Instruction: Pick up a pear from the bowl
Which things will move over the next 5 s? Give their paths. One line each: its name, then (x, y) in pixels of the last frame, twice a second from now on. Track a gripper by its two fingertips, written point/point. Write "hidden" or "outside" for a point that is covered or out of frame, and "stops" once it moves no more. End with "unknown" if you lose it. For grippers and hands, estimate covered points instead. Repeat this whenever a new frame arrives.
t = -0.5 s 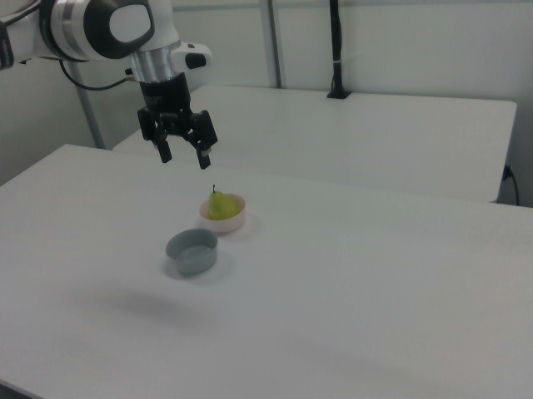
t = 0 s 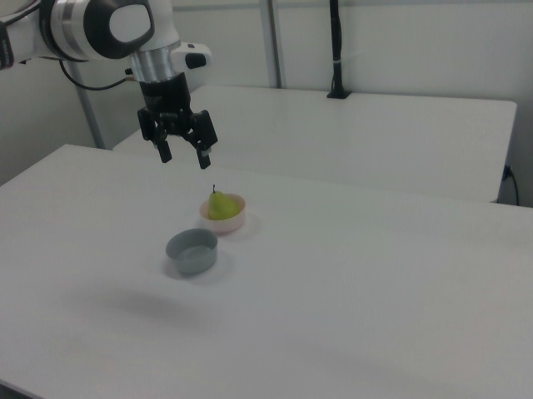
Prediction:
green pear: (223, 208) (223, 208) (223, 208) (223, 208) (223, 208) (223, 208) (223, 208) (223, 205) (223, 201) (222, 198) (231, 181)
gripper: (205, 165)/(170, 160) (206, 164)/(171, 159) (217, 162)/(182, 159) (225, 170)/(191, 164) (232, 192)/(201, 187) (231, 203)/(201, 200) (237, 208)/(206, 205) (238, 210)/(210, 207) (237, 208)/(213, 206) (235, 198)/(212, 195) (236, 178)/(212, 174)

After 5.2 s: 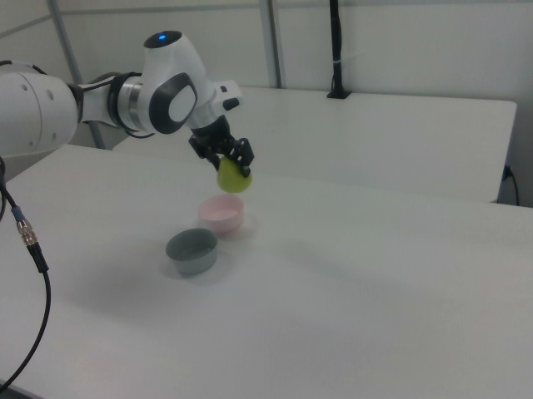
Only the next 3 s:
green pear: (234, 175) (263, 196) (292, 217) (295, 220) stops
gripper: (247, 173)/(223, 170) (291, 193)/(267, 187) (306, 215)/(283, 210) (310, 212)/(280, 207) (278, 177)/(248, 173) (214, 164)/(182, 159) (185, 166)/(151, 160)

